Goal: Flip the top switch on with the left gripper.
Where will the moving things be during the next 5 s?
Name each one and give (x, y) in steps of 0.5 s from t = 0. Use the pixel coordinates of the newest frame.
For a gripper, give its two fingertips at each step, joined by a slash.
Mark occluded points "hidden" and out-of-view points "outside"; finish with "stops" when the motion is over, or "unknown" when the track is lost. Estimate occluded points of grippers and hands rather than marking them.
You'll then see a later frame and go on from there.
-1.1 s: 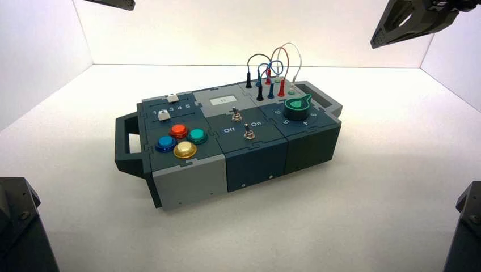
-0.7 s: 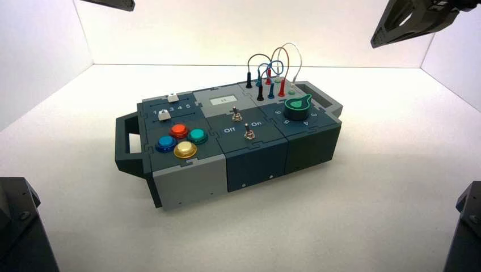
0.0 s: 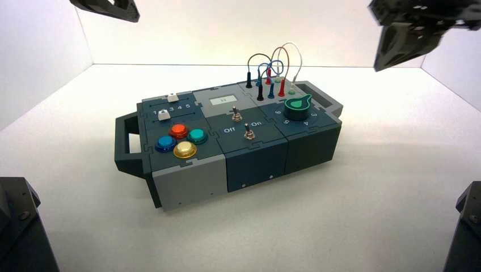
robot's left gripper: (126, 17)/(126, 17) (143, 33)/(143, 33) (130, 18)/(130, 18) (165, 60)/(165, 60) (194, 106)/(194, 106) (216, 106)/(216, 106) (224, 106)/(224, 106) (225, 119)/(225, 119) (227, 123)/(227, 123) (235, 120)/(235, 120) (237, 118)/(237, 118)
robot's right gripper: (383, 65)/(383, 65) (342, 88)/(342, 88) (336, 107)/(336, 107) (337, 108)/(338, 108) stops

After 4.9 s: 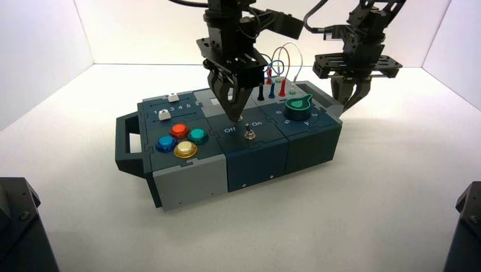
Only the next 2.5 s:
robot's left gripper: (237, 118)/(237, 118) (226, 127)/(226, 127) (230, 118)/(230, 118) (234, 115)/(234, 115) (239, 109)/(239, 109) (217, 58)/(217, 58)
robot's right gripper: (339, 110)/(339, 110) (339, 112)/(340, 112) (339, 113)/(339, 113) (339, 113)/(339, 113) (339, 115)/(340, 115) (335, 91)/(335, 91)

